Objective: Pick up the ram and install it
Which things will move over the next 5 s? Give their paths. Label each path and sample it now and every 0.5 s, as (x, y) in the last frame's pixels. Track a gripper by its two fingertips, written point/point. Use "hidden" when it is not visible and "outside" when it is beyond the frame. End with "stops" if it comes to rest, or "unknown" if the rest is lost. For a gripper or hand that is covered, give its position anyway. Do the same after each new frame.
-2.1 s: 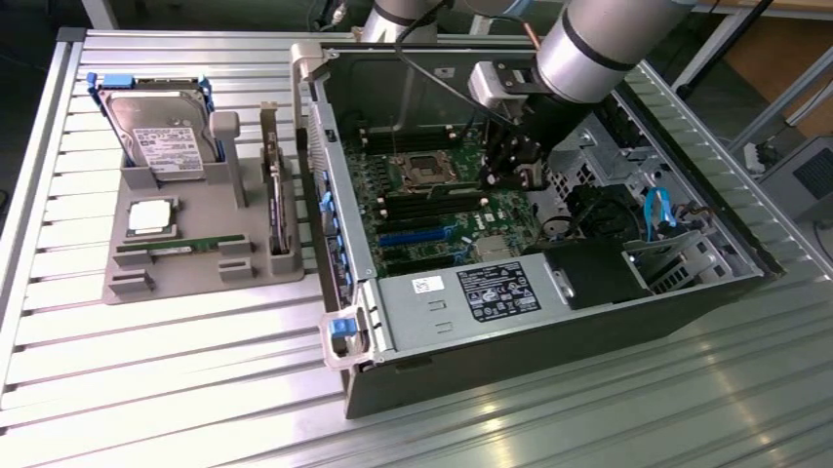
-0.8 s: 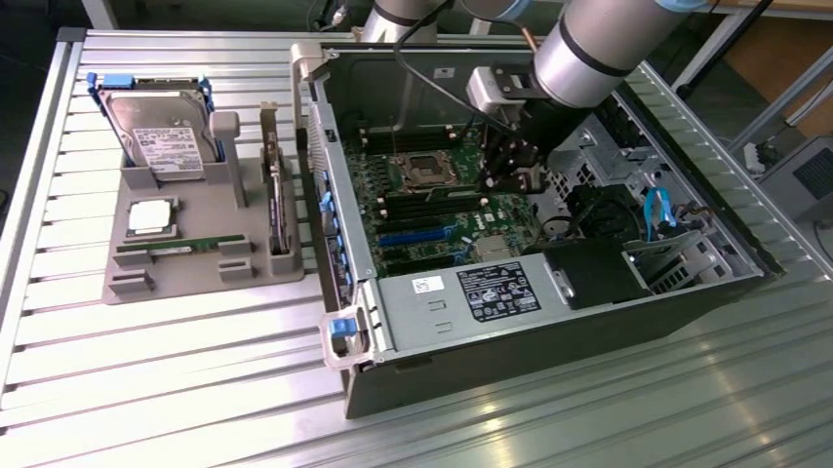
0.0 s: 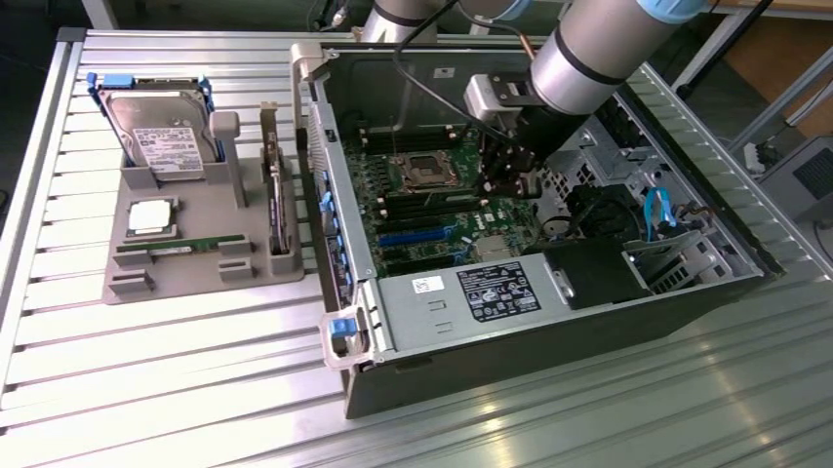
green RAM stick: (471, 195) (471, 196) (471, 196) (471, 196) (470, 196) (461, 198) (452, 199) (449, 198) (445, 197) stops
gripper: (479, 189)/(479, 191) (478, 190)/(479, 192) (478, 191)/(479, 192) (478, 190)/(479, 192) (478, 191)/(479, 192) (478, 191)/(478, 193) (460, 192)/(461, 193) (457, 186)/(457, 187) (451, 187)/(452, 188) stops

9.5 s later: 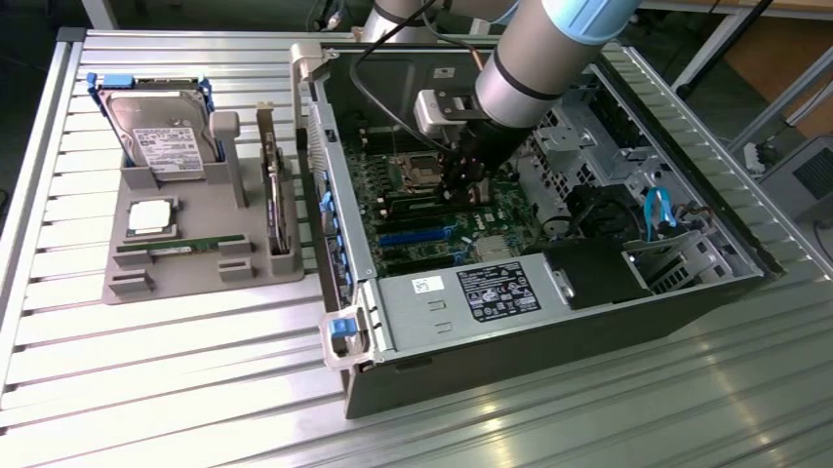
gripper: (442, 198)/(442, 199) (441, 198)/(442, 200) (440, 192)/(444, 206) (440, 191)/(444, 206) (440, 191)/(444, 206) (440, 191)/(444, 206) (438, 185)/(446, 211) (437, 178)/(449, 216) (437, 178)/(449, 216) (440, 172)/(451, 211) (442, 165)/(454, 204)

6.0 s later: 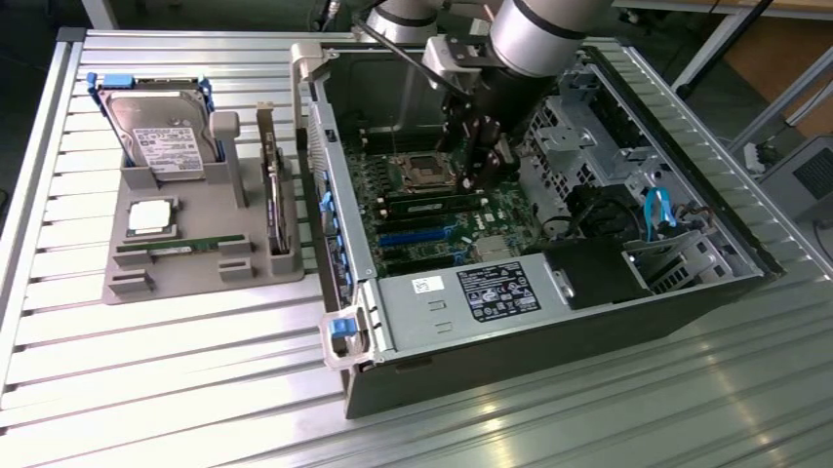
gripper: (447, 150)/(460, 189) (448, 152)/(460, 182) (452, 158)/(457, 172) (455, 163)/(456, 165) (456, 165)/(456, 165) (462, 164)/(462, 164) (474, 163)/(474, 163) (475, 163)/(475, 163) (485, 163)/(485, 163) (493, 163)/(493, 163) (493, 163)/(493, 163)

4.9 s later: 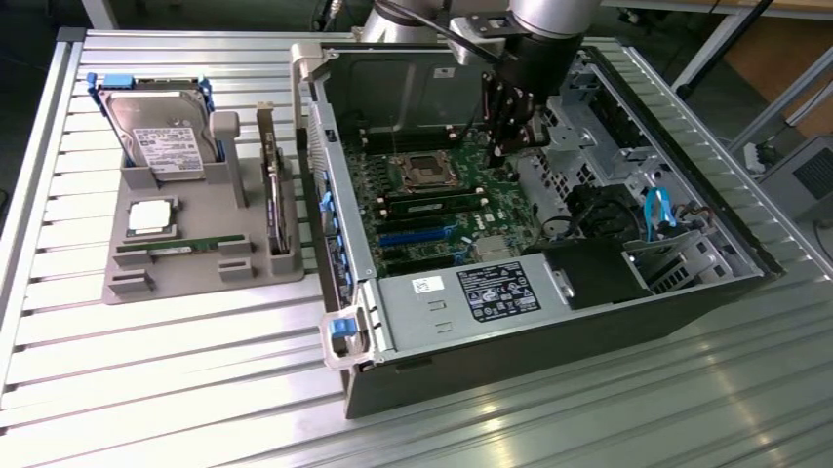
gripper: (493, 163)/(493, 163) (485, 163)/(485, 163) (485, 163)/(485, 163) (485, 163)/(485, 163) (485, 163)/(485, 163) (486, 163)/(486, 163) (493, 162)/(493, 162) (508, 161)/(508, 161) (526, 160)/(526, 160) (536, 160)/(536, 160) (540, 159)/(540, 159)

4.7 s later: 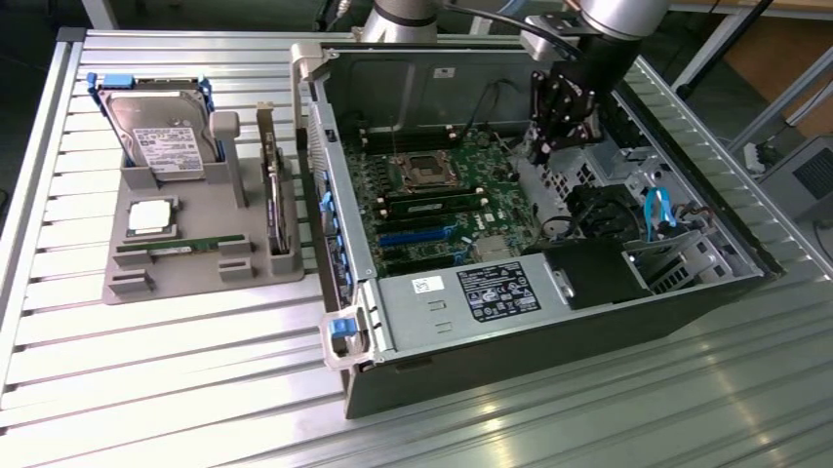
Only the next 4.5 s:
gripper: (538, 159)/(538, 159) (542, 158)/(542, 158) (546, 155)/(546, 155) (548, 151)/(548, 151) (549, 146)/(549, 146) (550, 143)/(550, 143) (549, 143)/(549, 143) (547, 143)/(547, 143) (535, 141)/(536, 141) (529, 142)/(530, 142)

